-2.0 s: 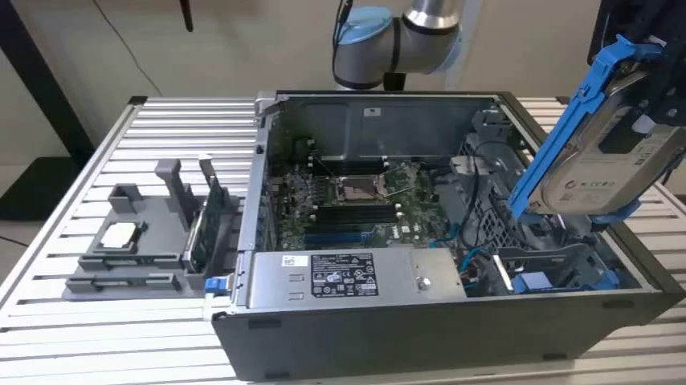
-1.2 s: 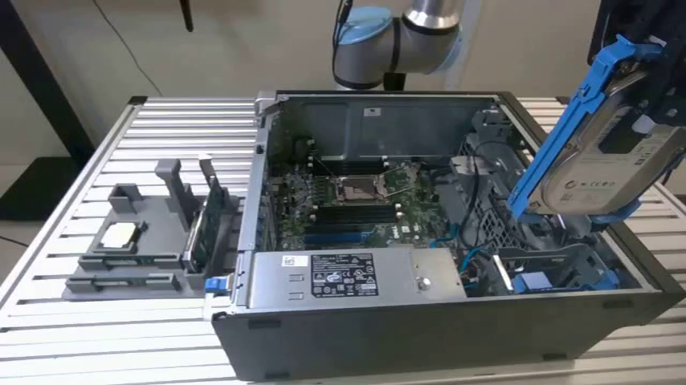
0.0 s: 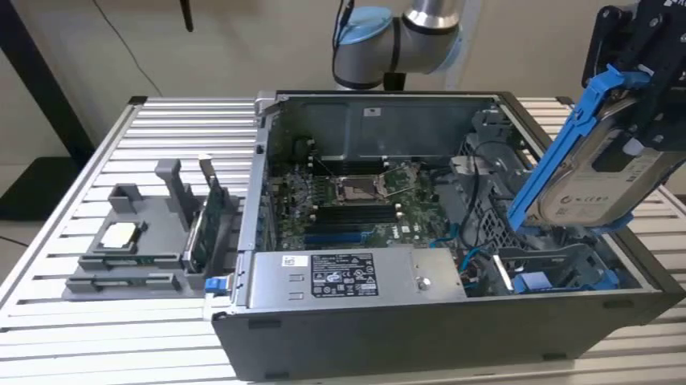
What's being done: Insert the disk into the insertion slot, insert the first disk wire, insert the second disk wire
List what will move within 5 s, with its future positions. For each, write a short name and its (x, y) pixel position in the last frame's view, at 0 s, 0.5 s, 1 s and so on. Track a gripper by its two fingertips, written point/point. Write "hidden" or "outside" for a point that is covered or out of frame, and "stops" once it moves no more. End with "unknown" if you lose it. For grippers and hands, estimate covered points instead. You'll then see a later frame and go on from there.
hard disk in blue caddy: (601, 160) (602, 164) (602, 166) (602, 166) (600, 170) (598, 174) (594, 182) (590, 190) (586, 197) (582, 204) (578, 211)
gripper: (587, 150)/(604, 167) (588, 155)/(605, 172) (588, 155)/(605, 173) (588, 155)/(605, 173) (587, 157)/(604, 174) (586, 163)/(602, 181) (582, 171)/(598, 189) (581, 179)/(596, 196) (578, 186)/(592, 204) (574, 193)/(588, 211) (573, 200)/(587, 218)

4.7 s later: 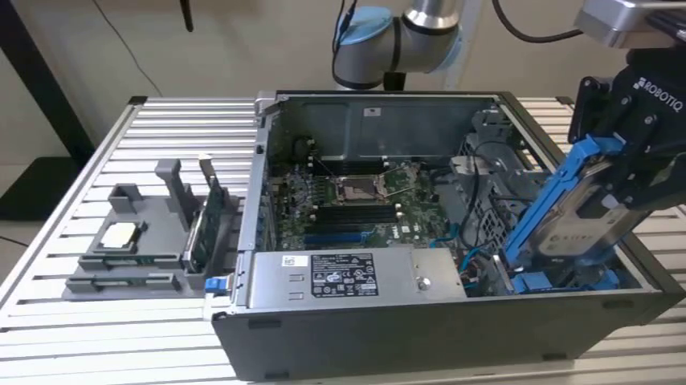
hard disk in blue caddy: (580, 206) (576, 213) (571, 218) (562, 234) (553, 250) (544, 266) (538, 276) stops
gripper: (574, 196)/(588, 214) (571, 201)/(585, 219) (567, 206)/(580, 224) (563, 210)/(576, 228) (559, 216)/(571, 233) (558, 215)/(571, 233) (559, 209)/(576, 233) (562, 201)/(579, 225) (553, 196)/(569, 219) (546, 190)/(562, 212) (543, 190)/(558, 212)

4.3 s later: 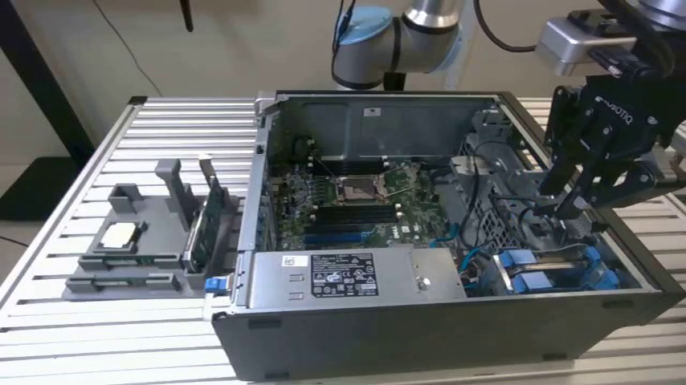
gripper: (549, 192)/(565, 215) (543, 189)/(558, 211) (542, 192)/(558, 214) (538, 193)/(554, 214) (538, 193)/(552, 213) (540, 196)/(550, 211) (542, 200)/(547, 208) (543, 206)/(548, 212) (548, 212)/(553, 219) (556, 219)/(561, 226) (564, 225)/(570, 232)

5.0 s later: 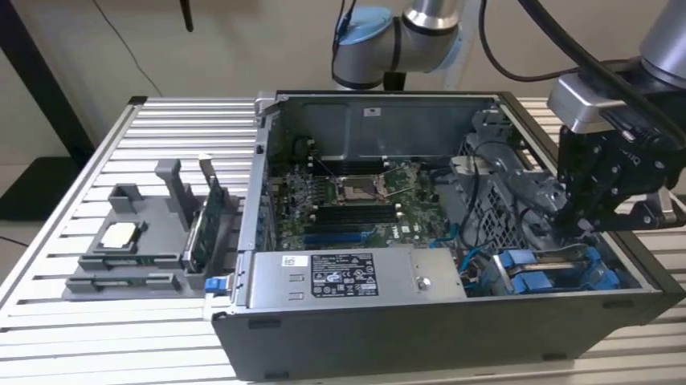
gripper: (564, 225)/(570, 232) (570, 228)/(576, 235) (575, 229)/(580, 236) (575, 230)/(580, 237) (575, 230)/(580, 237) (575, 231)/(580, 238) (575, 235)/(580, 242) (573, 238)/(578, 245) (571, 239)/(576, 246) stops

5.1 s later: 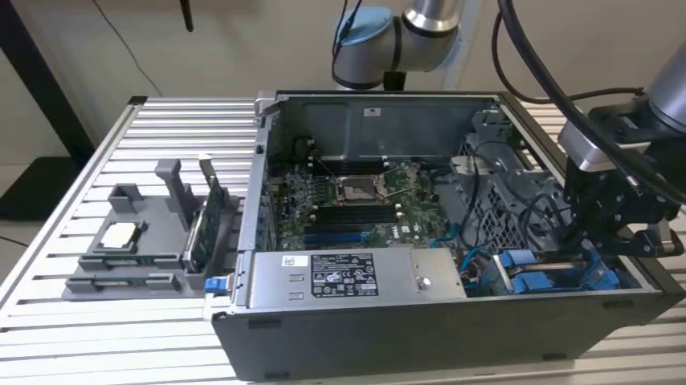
gripper: (569, 242)/(573, 250) (568, 244)/(572, 251) (567, 246)/(571, 253) (568, 238)/(576, 251) (577, 226)/(585, 239) (582, 217)/(590, 230) (587, 216)/(595, 229) (591, 214)/(600, 227) (595, 215)/(602, 226) (598, 218)/(601, 224) (598, 219)/(601, 224)

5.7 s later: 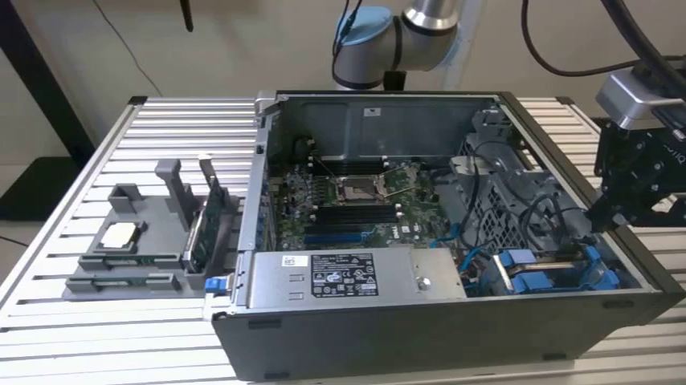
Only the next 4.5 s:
gripper: (598, 219)/(601, 224) (597, 219)/(604, 229) (597, 221)/(604, 231) (598, 223)/(602, 228) (598, 223)/(601, 227) (595, 219)/(598, 223) (587, 211)/(589, 216) (573, 208)/(576, 212) (554, 208)/(556, 212) (548, 215)/(551, 219)

